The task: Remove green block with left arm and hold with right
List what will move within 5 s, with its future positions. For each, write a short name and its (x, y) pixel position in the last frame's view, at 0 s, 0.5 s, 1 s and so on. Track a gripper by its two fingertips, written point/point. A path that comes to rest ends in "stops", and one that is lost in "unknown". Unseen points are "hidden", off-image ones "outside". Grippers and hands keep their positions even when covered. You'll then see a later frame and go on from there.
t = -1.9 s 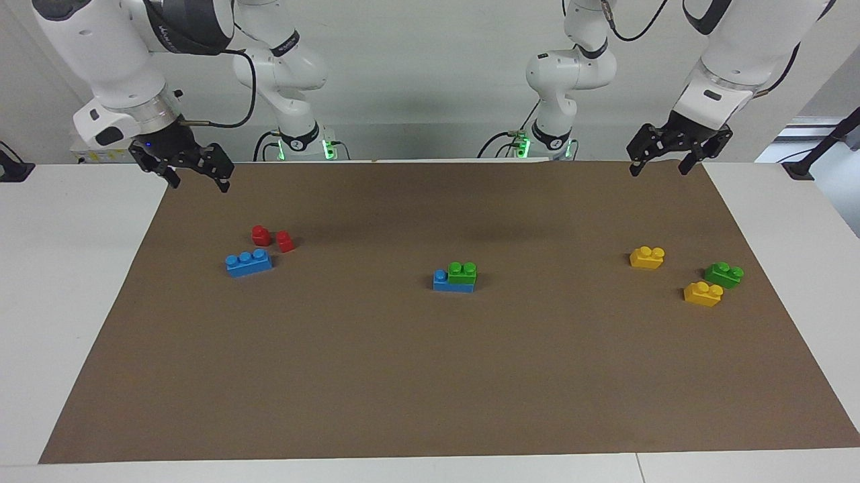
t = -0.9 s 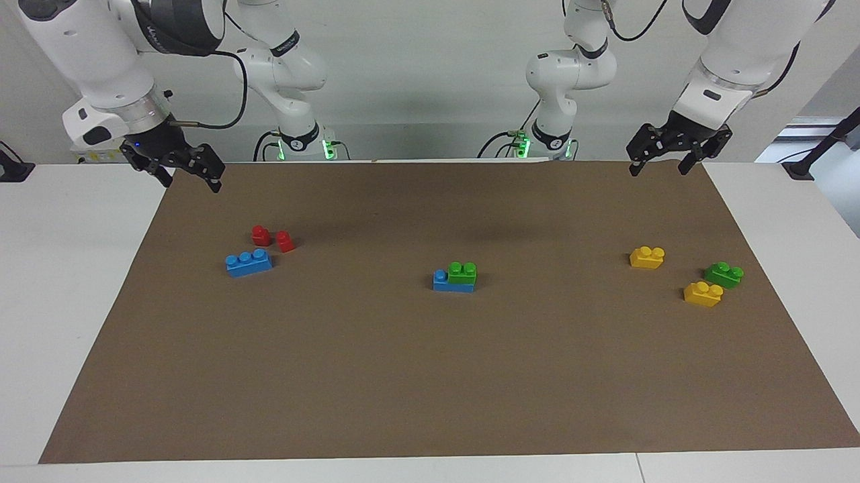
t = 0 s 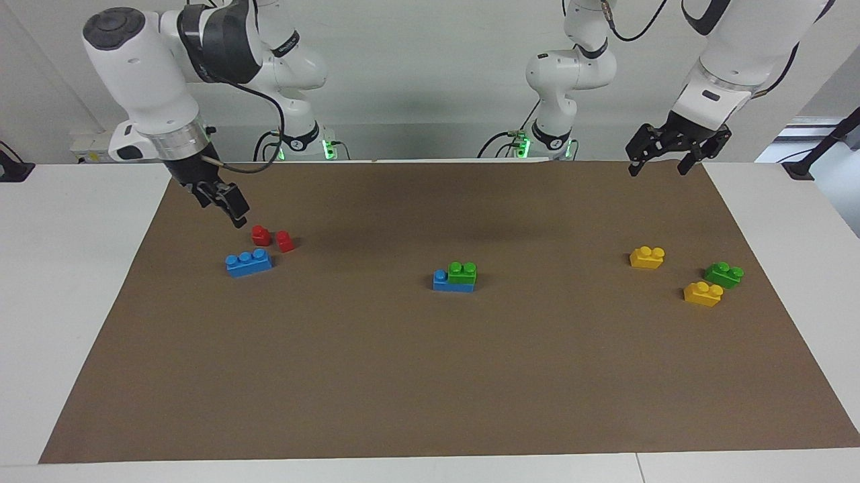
robot's left gripper: (637, 173)/(682, 170) (602, 185)/(639, 173) (574, 199)/(595, 176) (546, 211)/(557, 184) (516, 242)/(519, 213) (502, 263)/(499, 232) (488, 273)/(485, 241) (475, 281)/(472, 249) (475, 281)/(468, 250) (476, 287)/(468, 256) (477, 289)/(470, 265)
robot's right gripper: (225, 212)/(252, 234) (303, 238)/(312, 269) (355, 244)/(362, 277) (395, 251)/(400, 283) (408, 260)/(413, 292) (420, 264)/(423, 295) (429, 267)/(433, 298) (434, 269)/(436, 299) (436, 276)/(437, 296) stops

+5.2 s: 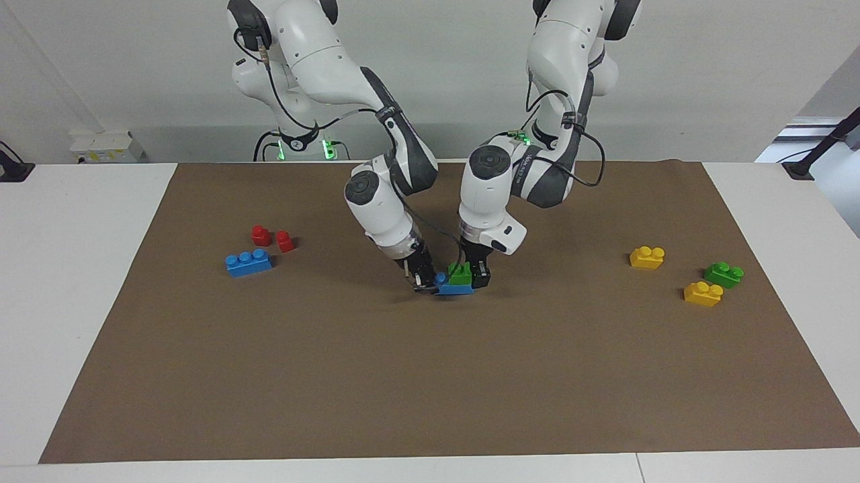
green block: (461, 275) (461, 276) (482, 264) (538, 269) (594, 274) (633, 276) (638, 292) (640, 302) (645, 304) stops
long blue block: (453, 284) (453, 286) (453, 286) (438, 290) (365, 291) (289, 290) (283, 293) stops
robot's left gripper: (475, 286)/(471, 273) (474, 285)/(471, 274) (498, 274)/(493, 262) (555, 277)/(550, 265) (619, 283)/(615, 270) (651, 288)/(648, 276) (653, 306)/(651, 294) (654, 315)/(652, 303) (661, 318)/(658, 298) (669, 320)/(667, 291) (663, 292)/(682, 268)
robot's right gripper: (436, 283)/(436, 294) (436, 284)/(436, 295) (436, 284)/(436, 295) (421, 289)/(422, 300) (330, 296)/(331, 308) (265, 294)/(266, 306) (267, 295)/(267, 307) (267, 294)/(267, 306) (264, 289)/(264, 311) (240, 271)/(243, 303) (201, 243)/(222, 266)

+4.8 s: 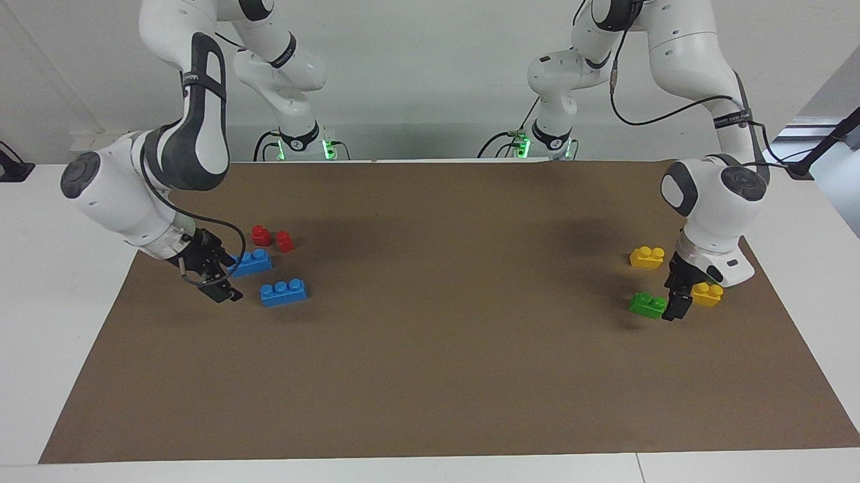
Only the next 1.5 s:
robot's left gripper: (670, 308)/(678, 280) (661, 274)/(687, 254) (649, 240)/(683, 225) (648, 190)/(685, 180)
robot's right gripper: (220, 257)/(232, 286) (187, 217)/(218, 232) (175, 188)/(219, 193) (166, 189)/(212, 192)

